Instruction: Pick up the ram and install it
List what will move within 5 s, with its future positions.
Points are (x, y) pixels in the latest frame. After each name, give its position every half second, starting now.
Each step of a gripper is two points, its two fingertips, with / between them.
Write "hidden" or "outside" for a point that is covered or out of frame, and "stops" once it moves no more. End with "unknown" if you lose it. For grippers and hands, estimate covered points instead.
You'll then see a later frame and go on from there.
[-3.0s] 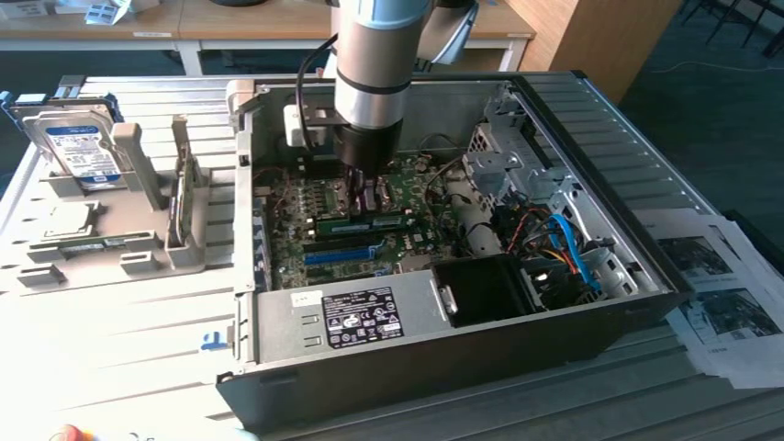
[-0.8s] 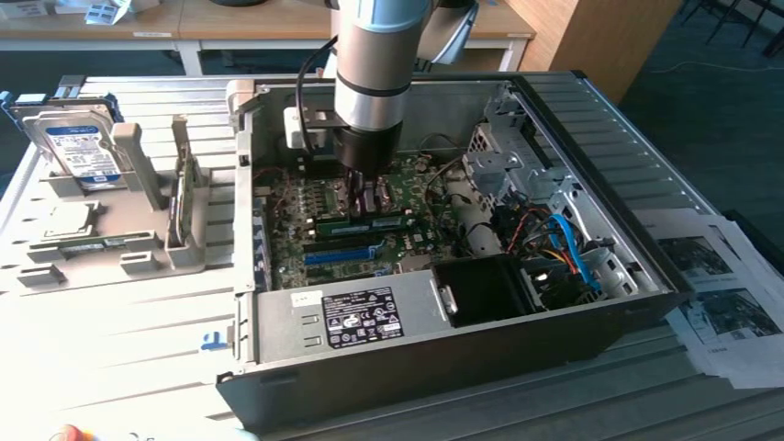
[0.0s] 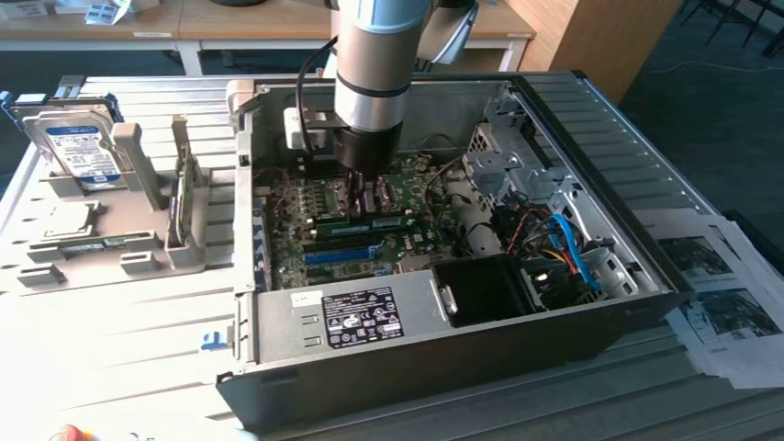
black robot gripper: (356, 223)/(356, 219) (356, 223)/(356, 219) (356, 223)/(356, 219) (356, 222)/(356, 218) (357, 218)/(357, 214) (357, 215)/(357, 211) (358, 210)/(358, 206) (358, 204)/(358, 200) (359, 198)/(359, 195) stops

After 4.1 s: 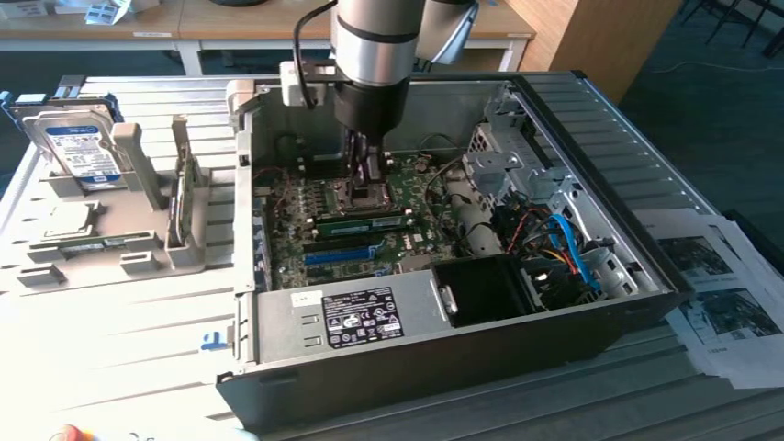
black robot gripper: (359, 197)/(359, 194) (362, 196)/(362, 192) (364, 194)/(364, 191) (367, 193)/(367, 189) (369, 191)/(369, 188) (373, 190)/(373, 186) (379, 190)/(379, 186) (380, 189)/(380, 186) (381, 188)/(381, 184) (382, 185)/(381, 182) (382, 182)/(381, 178)

